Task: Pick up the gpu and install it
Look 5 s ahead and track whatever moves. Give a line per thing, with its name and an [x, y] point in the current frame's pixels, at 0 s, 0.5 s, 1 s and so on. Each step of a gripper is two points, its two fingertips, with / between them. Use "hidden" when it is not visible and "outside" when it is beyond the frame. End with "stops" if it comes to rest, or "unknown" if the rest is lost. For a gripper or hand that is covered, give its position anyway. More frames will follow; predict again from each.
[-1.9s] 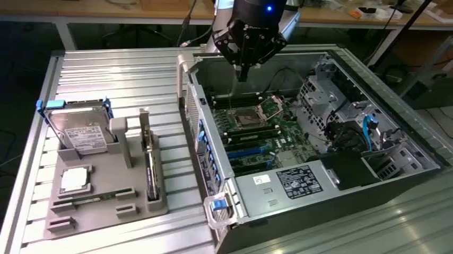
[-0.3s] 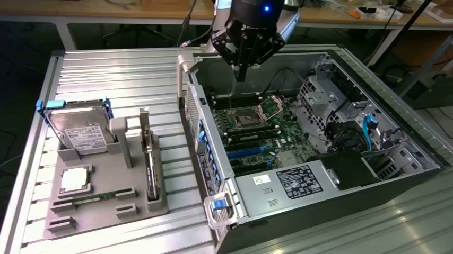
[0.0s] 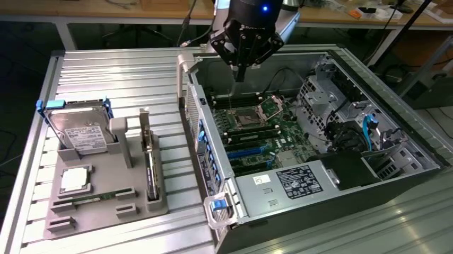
black two-finger gripper: [237, 81]/[241, 81] [235, 81]/[239, 81] [232, 81]/[237, 81] [230, 81]/[234, 81] [227, 82]/[231, 82] [224, 82]/[229, 82] [220, 82]/[225, 82] [217, 83]/[221, 83] [213, 83]/[217, 83] [210, 83]/[214, 83] [208, 84]/[212, 84]

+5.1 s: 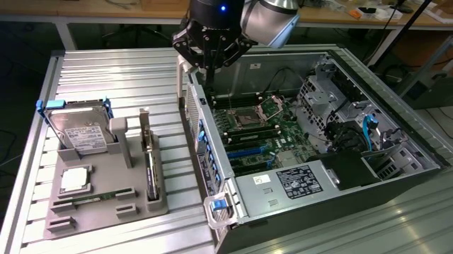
black two-finger gripper: [207, 84]/[212, 84] [205, 84]/[210, 84] [203, 84]/[207, 84] [201, 84]/[205, 84] [199, 85]/[203, 85] [197, 85]/[201, 85] [195, 85]/[200, 85] [194, 85]/[198, 85] [192, 85]/[196, 85] [190, 86]/[194, 86] [188, 86]/[192, 86]

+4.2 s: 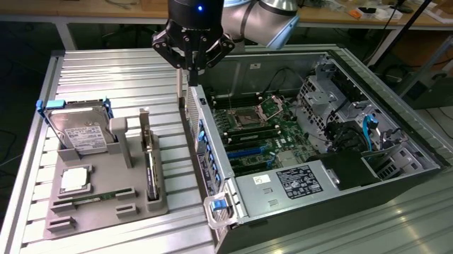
black two-finger gripper: [191, 85]/[195, 85] [189, 86]/[193, 86] [187, 86]/[191, 86] [184, 86]/[189, 86] [182, 86]/[186, 86] [180, 86]/[184, 86] [179, 87]/[183, 86] [177, 87]/[181, 87] [175, 87]/[180, 87] [174, 87]/[178, 87] [172, 87]/[177, 87]

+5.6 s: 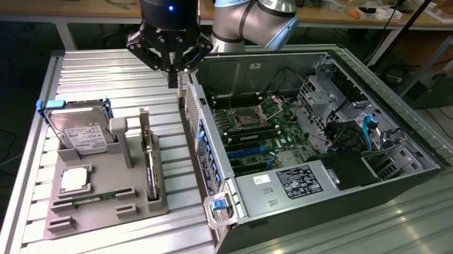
black two-finger gripper: [171, 87]/[176, 87] [170, 87]/[175, 87] [169, 87]/[174, 87] [167, 87]/[172, 87] [166, 87]/[170, 87] [165, 88]/[169, 87] [163, 88]/[168, 87] [163, 88]/[168, 88] stops

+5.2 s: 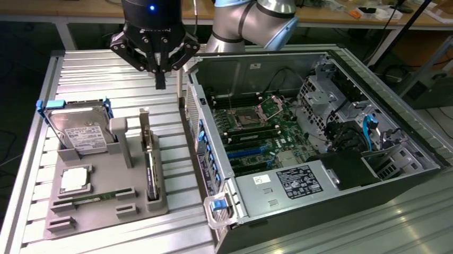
black two-finger gripper: [159, 88]/[163, 88] [156, 90]/[161, 89] [153, 91]/[158, 91] [151, 93]/[156, 93] [149, 95]/[154, 95] [147, 97]/[152, 97] [145, 98]/[151, 98] [144, 99]/[149, 99] stops

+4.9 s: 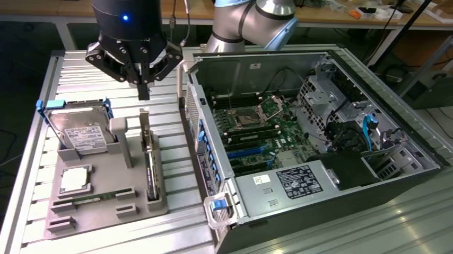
black two-finger gripper: [141, 99]/[147, 99] [141, 99]/[147, 99] [141, 99]/[147, 99] [139, 99]/[148, 99] [136, 99]/[151, 99] [134, 99]/[153, 99] [132, 99]/[156, 99] [132, 101]/[156, 100] stops

